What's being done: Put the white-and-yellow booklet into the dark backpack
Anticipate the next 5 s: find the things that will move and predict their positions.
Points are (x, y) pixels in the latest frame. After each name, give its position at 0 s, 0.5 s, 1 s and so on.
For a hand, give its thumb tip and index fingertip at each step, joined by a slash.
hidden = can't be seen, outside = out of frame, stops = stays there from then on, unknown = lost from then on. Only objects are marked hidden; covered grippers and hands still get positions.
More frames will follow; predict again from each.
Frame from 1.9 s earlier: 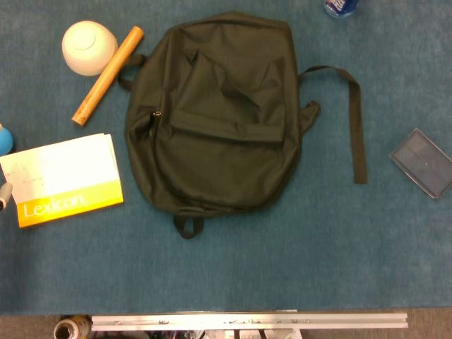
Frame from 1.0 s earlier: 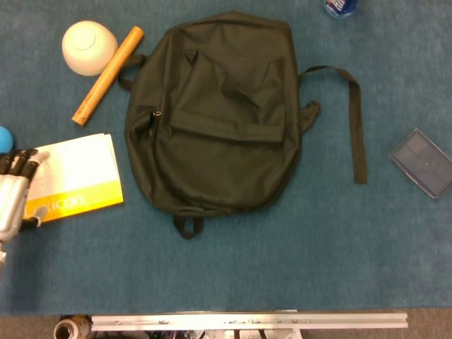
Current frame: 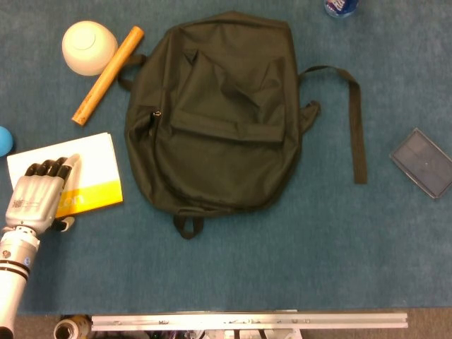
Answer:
white-and-yellow booklet: (65, 179) (66, 178) (66, 173) (60, 157) (51, 146) (42, 141) (51, 137) (73, 141) (79, 149) (81, 154) (76, 155)
blue ball: (3, 141) (3, 141) (3, 140) (1, 136) (0, 132) (0, 130) hidden hidden (0, 130) stops
left robot hand: (72, 219)/(76, 156) (74, 215)/(78, 153) (74, 209)/(78, 150) (67, 189)/(69, 146) (54, 167)/(53, 144) (41, 154)/(39, 140) (38, 144)/(40, 132) (46, 147)/(51, 137) (49, 155)/(55, 145) (52, 160)/(59, 150) (48, 162)/(54, 151)
right robot hand: outside outside outside outside outside outside outside (410, 171)/(406, 105) (328, 192)/(307, 135) (255, 210)/(222, 162) (220, 208)/(188, 163)

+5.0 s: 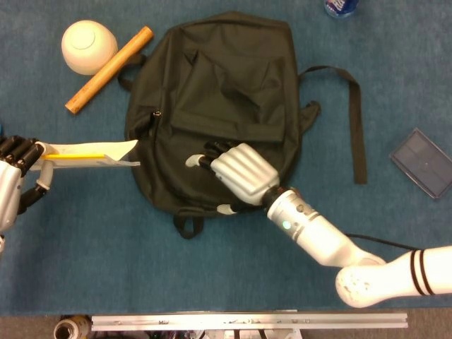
white-and-yellow booklet: (76, 155) (76, 155) (75, 155) (80, 155) (107, 151) (154, 149) (187, 147) (200, 139) (204, 134) (198, 131) (194, 123)
dark backpack: (215, 117) (215, 117) (215, 117) (214, 116) (213, 115) (211, 114) (210, 113) (210, 113) (210, 112) (207, 111) (206, 110)
left robot hand: (48, 162)/(54, 151) (48, 162)/(54, 151) (47, 162)/(53, 151) (52, 159)/(58, 149) (78, 155)/(83, 144) (124, 150)/(131, 139) (158, 144)/(166, 133) (177, 138)/(183, 127) (184, 135)/(189, 124) (183, 140)/(188, 129) (185, 136)/(191, 126)
right robot hand: (220, 208)/(188, 163) (222, 202)/(194, 157) (224, 172)/(205, 146) (225, 136)/(213, 122) (219, 91)/(208, 77) (208, 64)/(197, 49) (202, 60)/(192, 45) (200, 54)/(191, 40) (201, 49)/(191, 34) (202, 45)/(193, 30) (204, 47)/(195, 32)

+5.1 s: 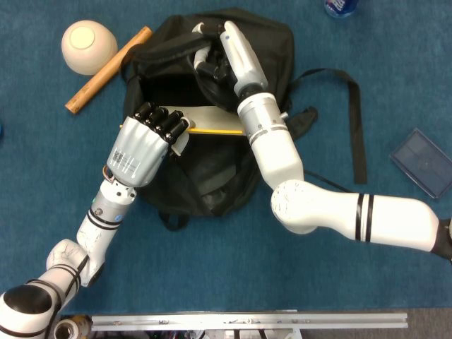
white-and-yellow booklet: (194, 121) (198, 124) (194, 128) (186, 126) (189, 127) (194, 123) (200, 112) (198, 115) (195, 117) (193, 120) (193, 121)
left robot hand: (186, 134)/(191, 124) (195, 138)/(200, 127) (194, 137)/(200, 125) (184, 140)/(191, 124) (178, 149)/(188, 121) (179, 150)/(182, 138) (182, 131)/(185, 115) (174, 141)/(182, 94) (121, 154)/(124, 97) (85, 159)/(81, 97) (65, 156)/(55, 92)
right robot hand: (205, 47)/(195, 32) (203, 44)/(194, 29) (203, 48)/(194, 33) (207, 50)/(198, 34) (211, 49)/(202, 34) (213, 48)/(204, 32) (209, 55)/(200, 39) (212, 57)/(203, 42) (212, 72)/(202, 58) (199, 108)/(194, 65) (228, 121)/(221, 51)

